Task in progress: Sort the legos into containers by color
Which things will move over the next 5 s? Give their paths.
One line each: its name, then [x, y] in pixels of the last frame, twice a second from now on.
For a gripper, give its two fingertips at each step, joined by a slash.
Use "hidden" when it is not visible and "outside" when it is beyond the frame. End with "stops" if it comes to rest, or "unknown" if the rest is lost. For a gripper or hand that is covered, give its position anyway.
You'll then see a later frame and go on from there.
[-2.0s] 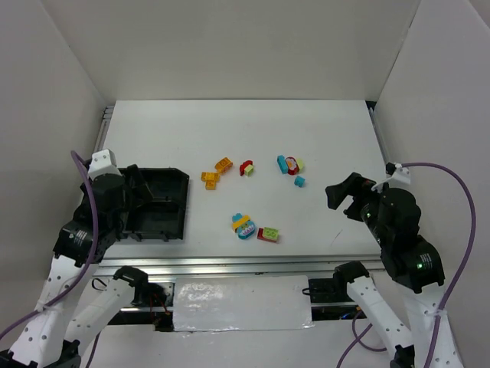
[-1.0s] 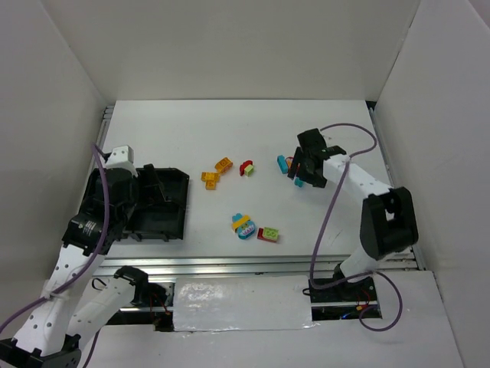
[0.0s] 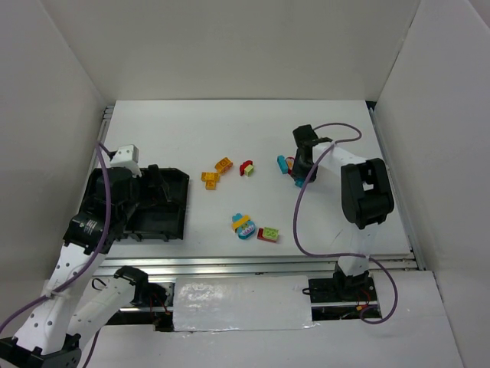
small teal square brick: [299, 182] hidden [166, 185] [164, 185] [164, 185] [164, 185] [164, 185] [164, 185] hidden hidden hidden
long yellow brick: [241, 222] [241, 222] [241, 222] [241, 222] [241, 222] hidden hidden hidden [233, 221] stops
robot's left gripper: [139, 188]/[167, 184] [119, 191]/[147, 182] [105, 194]/[133, 181] [109, 193]/[137, 180] [114, 191]/[142, 180] [123, 188]/[151, 180] [125, 188]/[153, 180] [128, 188]/[156, 180] [192, 195]/[209, 192] [224, 214]/[239, 213] [234, 218]/[241, 219]
robot's right gripper: [297, 180]/[306, 182] [227, 159]/[238, 159] [169, 177]/[178, 178] [159, 174]/[183, 177] [216, 199]/[239, 189] [239, 233]/[259, 218] [236, 236]/[254, 223] [235, 234]/[249, 222] [230, 236]/[243, 220] stops

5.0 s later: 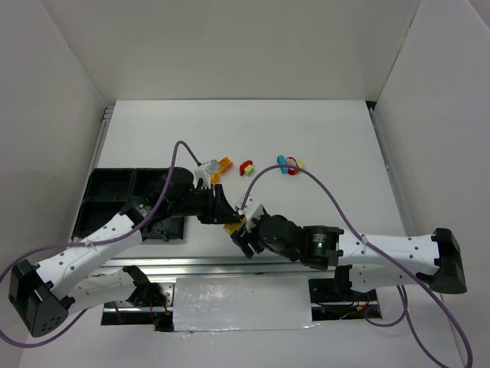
small teal square brick: hidden hidden [234, 209] [231, 212] [229, 214] [228, 215] [228, 216] [229, 218] [229, 219] [230, 214] [232, 209]
long yellow brick: [234, 225] [237, 219] [239, 216] [236, 219] [235, 222] [234, 222] [235, 224] [235, 225] [236, 226] [237, 221] [239, 216]
teal oval brick with printed face: [240, 232] [244, 226] [247, 225] [245, 227] [243, 230] [243, 231] [243, 233] [244, 234] [245, 234] [247, 230] [249, 224]
robot's left gripper: [234, 218]/[241, 219] [236, 214]/[242, 215] [238, 209]/[241, 213] [237, 212]/[237, 220] [235, 214]/[235, 221] [235, 213]/[234, 221] [235, 215]/[234, 222] [235, 215]/[234, 223] [232, 213]/[232, 225] [232, 211]/[233, 220] [233, 206]/[235, 215]
robot's right gripper: [233, 239]/[247, 221] [237, 235]/[257, 212] [259, 230]/[270, 215] [239, 228]/[247, 217] [243, 225]/[246, 211] [236, 224]/[240, 212] [238, 223]/[239, 213] [236, 224]/[237, 216] [238, 227]/[239, 219] [234, 221]/[237, 213] [241, 217]/[242, 208]

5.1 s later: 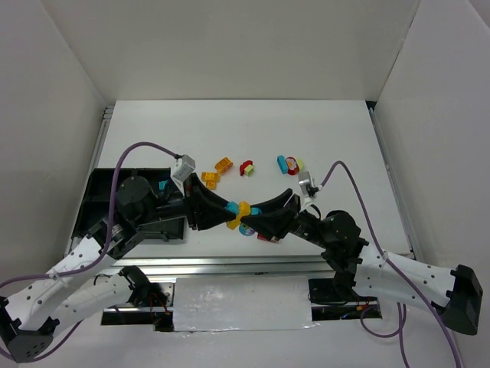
small teal square brick: [232, 208] [220, 181] hidden [156, 189] [151, 185] stops
long yellow brick: [239, 215] [225, 246] [205, 245] stops
teal oval brick with printed face: [250, 222] [255, 218] [255, 215] [253, 216] [250, 214] [255, 209] [263, 185] [264, 106] [254, 122] [236, 135] [236, 135]
robot's left gripper: [232, 204]/[235, 213] [216, 180]/[222, 182] [146, 173]/[155, 166] [141, 183]/[161, 167] [177, 170]/[194, 167] [221, 201]/[223, 222] [204, 167]/[222, 175] [153, 132]/[178, 123] [183, 155]/[204, 151] [223, 147]/[233, 149] [232, 137]/[236, 138]
robot's right gripper: [241, 215]/[243, 207] [247, 211]/[249, 204] [247, 205]/[252, 200] [245, 209]/[250, 204] [241, 204]/[246, 200] [246, 201]/[249, 196] [253, 179]/[258, 176] [257, 92]/[264, 91] [248, 111]/[253, 114] [227, 125]/[228, 127] [224, 127]/[225, 129]

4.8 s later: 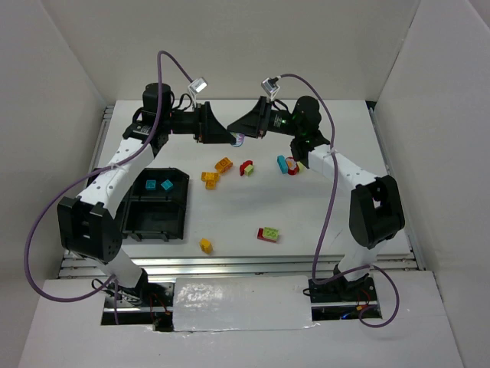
teal oval brick with printed face: [237, 136] [233, 134] [235, 139] [205, 132] [166, 155] [150, 182] [155, 190] stops
robot's left gripper: [230, 138]/[236, 139] [233, 134]/[235, 135] [235, 141]/[236, 141] [220, 135]/[223, 135] [156, 159]/[165, 154] [140, 178]/[162, 165] [128, 172]/[151, 159] [117, 169]/[140, 151] [122, 174]/[146, 157] stops
robot's right gripper: [227, 127]/[228, 129] [222, 124]/[223, 125] [221, 119]/[222, 121] [232, 112]/[240, 119] [227, 129]/[249, 131] [208, 190]/[229, 179] [200, 222]/[215, 205] [200, 238]/[212, 223] [201, 243]/[214, 227] [201, 244]/[214, 228] [200, 248]/[211, 234]

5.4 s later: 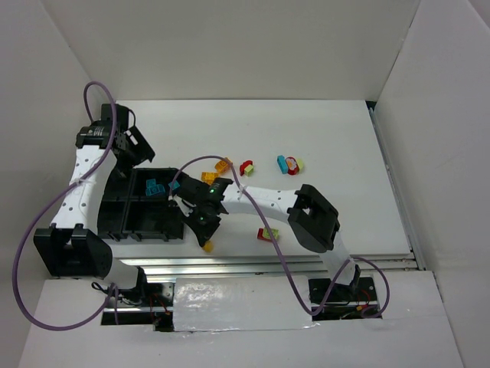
long yellow brick: [207, 245] [189, 215] [171, 207] [158, 209] [154, 215] [154, 215] hidden hidden hidden hidden [154, 215]
orange rounded brick: [224, 165] hidden hidden hidden hidden [224, 165] [224, 165] [223, 164] [222, 160] [177, 177] [145, 198]
robot's left gripper: [125, 175]/[149, 160] [117, 168]/[141, 152] [118, 166]/[142, 149] [109, 166]/[132, 148] [161, 156]/[187, 147] [211, 160]/[235, 163] [211, 158]/[230, 164] [218, 163]/[230, 167] [220, 160]/[228, 163] [156, 147]/[166, 143] [136, 201]/[146, 196]
robot's right gripper: [204, 243]/[205, 242] [189, 217]/[193, 213] [167, 197]/[171, 195] [151, 204]/[167, 196] [216, 174]/[241, 170] [259, 177]/[285, 177] [255, 188]/[280, 185] [252, 188]/[276, 184] [252, 187]/[276, 183] [249, 187]/[274, 183] [239, 187]/[262, 183]

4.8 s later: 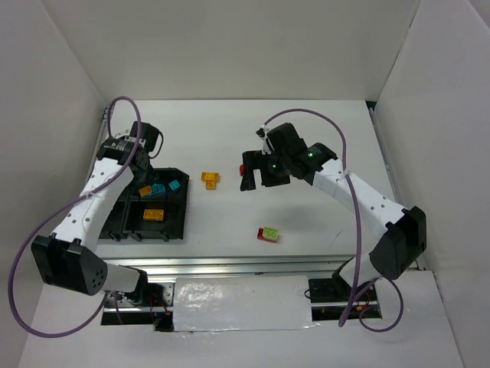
orange rounded brick: [145, 190] [146, 211] [147, 221] stops
small yellow square brick: [211, 185] [211, 185] [211, 185] [211, 185] [211, 185] [212, 183] [205, 184] [168, 206] [158, 225] [165, 228] [165, 228]
robot's left gripper: [138, 190]/[148, 184] [134, 214]/[155, 203] [131, 188]/[157, 175] [139, 169]/[165, 157] [147, 175]/[173, 165] [144, 174]/[170, 164] [128, 159]/[154, 144] [128, 152]/[153, 135] [125, 152]/[150, 135] [184, 153]/[209, 149] [198, 163]/[221, 162]
robot's right gripper: [242, 188]/[265, 184] [237, 184]/[260, 180] [222, 169]/[246, 167] [200, 184]/[221, 181] [206, 186]/[221, 184] [212, 182]/[221, 181] [197, 177]/[205, 177] [157, 202]/[166, 203] [145, 209]/[167, 209] [228, 180]/[252, 187] [262, 176]/[287, 184]

